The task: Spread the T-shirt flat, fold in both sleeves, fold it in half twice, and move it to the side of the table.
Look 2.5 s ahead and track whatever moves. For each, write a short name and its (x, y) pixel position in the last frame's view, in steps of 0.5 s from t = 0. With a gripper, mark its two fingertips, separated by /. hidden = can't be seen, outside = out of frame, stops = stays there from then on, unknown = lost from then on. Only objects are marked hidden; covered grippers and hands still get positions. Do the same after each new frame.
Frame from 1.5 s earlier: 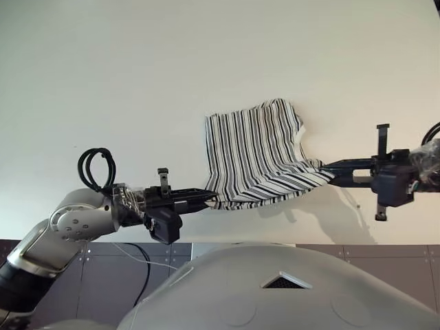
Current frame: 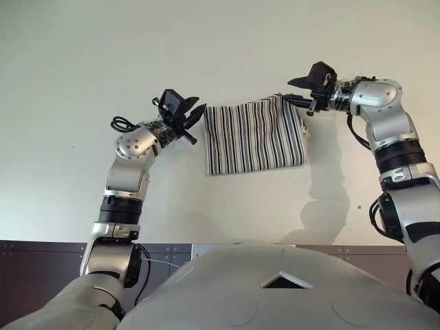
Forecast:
striped T-shirt: (256, 137) (256, 137) (256, 128) (314, 93) (395, 91) (408, 95)
left gripper: (199, 98)/(207, 104) (207, 95)/(214, 104) (222, 96)/(226, 106) (202, 51)/(209, 62) (209, 48)/(217, 59) (166, 26)/(179, 31)
right gripper: (287, 83)/(282, 97) (279, 84)/(274, 97) (265, 112)/(262, 125) (325, 97)/(325, 106) (403, 104)/(401, 111) (401, 21)/(383, 26)

